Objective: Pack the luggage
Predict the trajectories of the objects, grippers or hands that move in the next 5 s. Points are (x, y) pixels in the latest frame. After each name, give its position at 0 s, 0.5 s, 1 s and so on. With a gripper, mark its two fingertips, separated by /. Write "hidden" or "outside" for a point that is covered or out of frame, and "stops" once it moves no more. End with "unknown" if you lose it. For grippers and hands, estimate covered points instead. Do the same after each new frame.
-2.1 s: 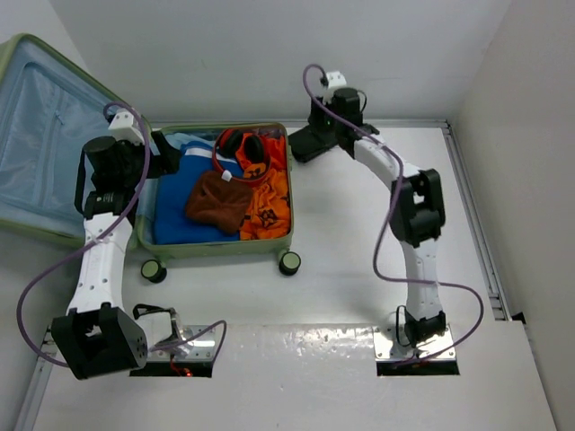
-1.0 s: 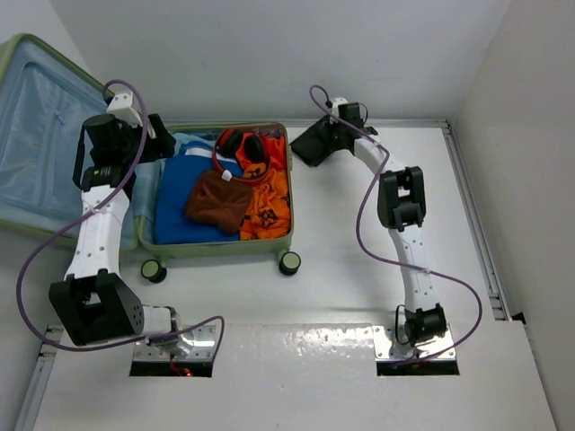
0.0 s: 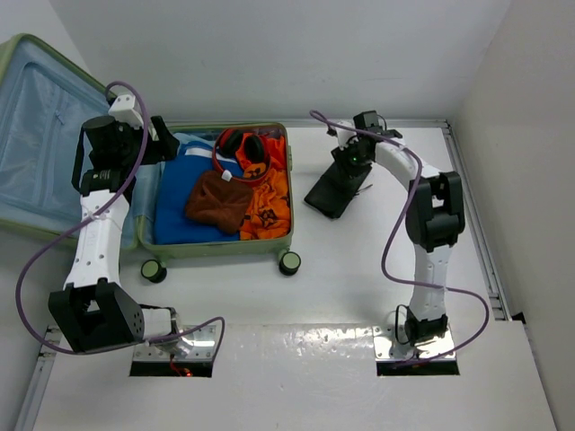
black pouch: (338, 188) (338, 187) (321, 157) (269, 128) (237, 172) (230, 187) (230, 199) (230, 199) hidden hidden hidden
green wheeled suitcase: (140, 165) (140, 165) (140, 165) (140, 165) (140, 165) (140, 165) (140, 165) (148, 162) (196, 174) (210, 184) (209, 184)
robot's left gripper: (149, 142)/(176, 140) (148, 145)/(176, 143) (149, 152)/(177, 150) (142, 157)/(170, 154) (133, 152)/(164, 151) (49, 102)/(93, 95) outside (19, 93)/(27, 95) outside/(270, 21) outside/(125, 8) (107, 149)/(145, 145)
robot's right gripper: (342, 179)/(349, 175) (340, 188)/(341, 188) (336, 152)/(336, 152) (273, 112)/(273, 112) (220, 184)/(221, 184) (217, 179)/(227, 176) (263, 133)/(274, 128) (280, 150)/(291, 147) (315, 144)/(326, 146) (316, 166)/(329, 168) (271, 225)/(284, 211)

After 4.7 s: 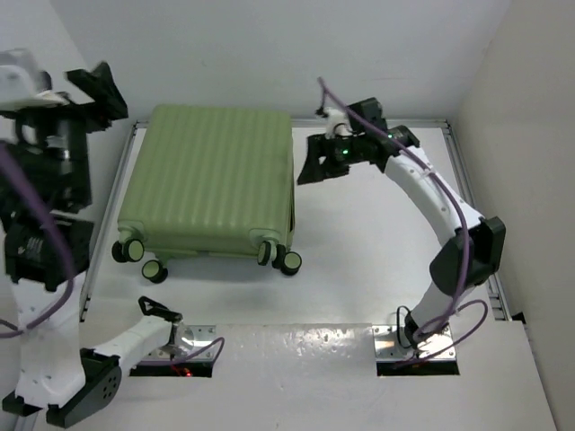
green wheeled suitcase: (209, 184) (209, 184) (209, 184) (209, 184) (209, 184) (210, 184) (217, 181) (217, 181) (230, 177) (244, 173) (304, 158)
robot's left gripper: (59, 69)/(111, 60) (100, 170)/(137, 163) (101, 198)/(134, 185) (104, 206)/(137, 189) (108, 212)/(137, 191) (79, 204)/(113, 181) (104, 215)/(136, 198) (87, 222)/(116, 202) (110, 236)/(127, 229) (172, 228)/(181, 228) (274, 188)/(281, 193)
robot's right gripper: (298, 182)/(313, 178) (270, 238)/(282, 220) (272, 245)/(282, 221) (275, 233)/(299, 220) (260, 255)/(289, 239) (264, 254)/(279, 250) (282, 230)/(298, 225) (268, 244)/(295, 231) (291, 211)/(318, 193) (349, 231)/(352, 229) (371, 222)/(371, 222)

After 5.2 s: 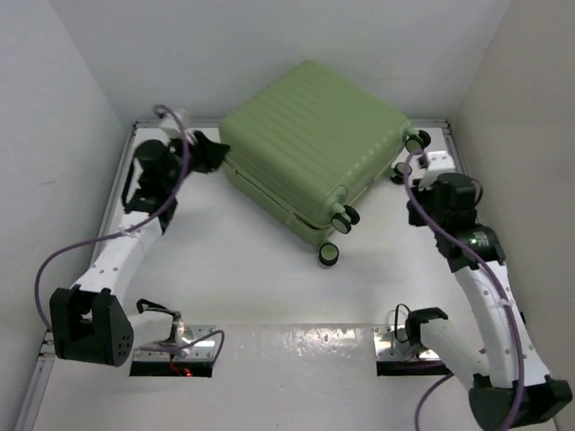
green wheeled suitcase: (314, 155) (314, 155) (318, 158) (314, 162) (303, 167) (292, 164) (281, 161) (273, 158) stops
robot's left gripper: (218, 142)/(228, 144) (198, 126)/(204, 122) (239, 153)/(244, 151) (238, 192)/(244, 192) (226, 226)/(233, 221) (179, 163)/(193, 157) (183, 163)/(193, 159) (188, 164)/(198, 162) (195, 168)/(206, 167) (197, 169)/(207, 168) (204, 171)/(206, 170)
robot's right gripper: (410, 202)/(411, 202) (413, 197)/(414, 198) (392, 197)/(393, 197) (381, 174)/(382, 176) (354, 161)/(358, 165) (339, 174)/(347, 181) (370, 163)/(379, 170) (392, 186)/(401, 192) (390, 202)/(400, 200) (361, 240)/(363, 238) (312, 245)/(314, 243)

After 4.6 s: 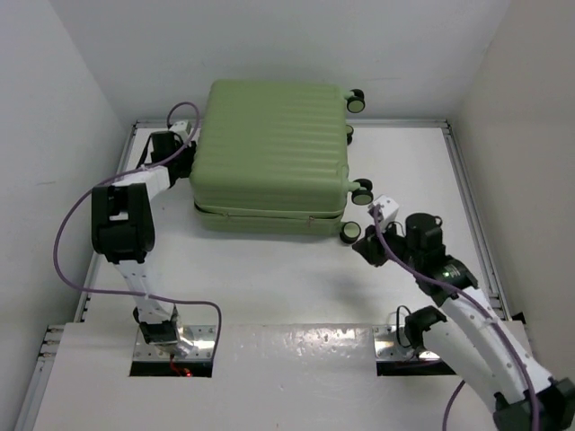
robot's left gripper: (199, 168)/(206, 168) (205, 172)/(207, 172) (207, 174)/(208, 173) (206, 174)/(208, 173) (204, 174)/(205, 174) (201, 181)/(202, 181) (199, 184)/(200, 184) stops
robot's right gripper: (351, 244)/(353, 243) (311, 240)/(316, 237) (312, 230)/(320, 228) (316, 229)/(323, 228) (328, 224)/(328, 224) (349, 230)/(349, 230) (350, 223)/(352, 223) (337, 231)/(345, 231) (339, 223)/(348, 222) (326, 225)/(339, 223) (341, 221)/(341, 221)

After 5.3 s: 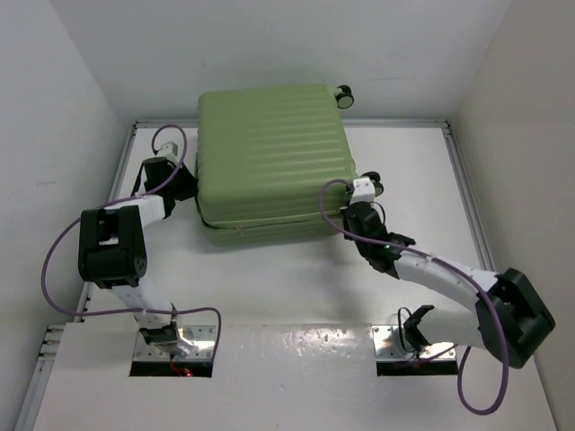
green wheeled suitcase: (275, 165) (272, 165) (272, 165) (272, 165) (270, 165) (267, 167) (267, 166) (269, 157) (258, 150) (249, 146) (249, 146)
robot's left gripper: (197, 186)/(199, 186) (194, 188)/(196, 187) (194, 188)/(196, 187) (194, 187)/(195, 187) (192, 188)/(193, 187) (192, 197)/(193, 197) (189, 198)/(190, 198) (190, 180)/(191, 180) (179, 160)/(180, 160) stops
robot's right gripper: (350, 217)/(350, 217) (332, 222)/(340, 221) (335, 226)/(345, 225) (328, 225)/(337, 224) (330, 218)/(331, 218) (335, 218)/(335, 218) (344, 215)/(344, 215) (356, 204)/(356, 204) (376, 191)/(377, 192) (336, 205)/(340, 205) (322, 200)/(325, 198)

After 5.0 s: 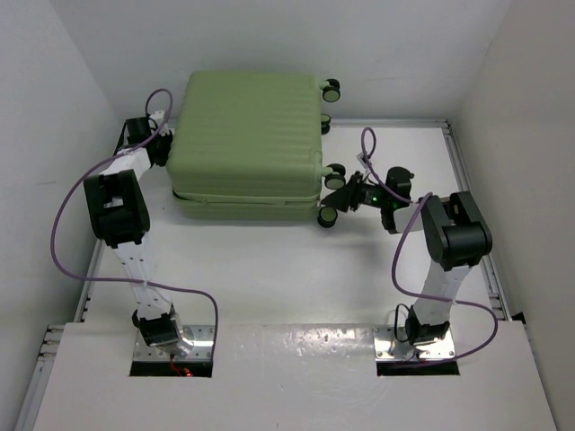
robot's right gripper: (322, 200)/(325, 198) (318, 205)/(321, 201) (312, 211)/(316, 209) (325, 202)/(328, 199) (324, 212)/(327, 208) (321, 202)/(325, 197) (318, 203)/(321, 199) (329, 208)/(332, 205) (322, 200)/(325, 196) (322, 206)/(325, 203) (322, 206)/(325, 201)

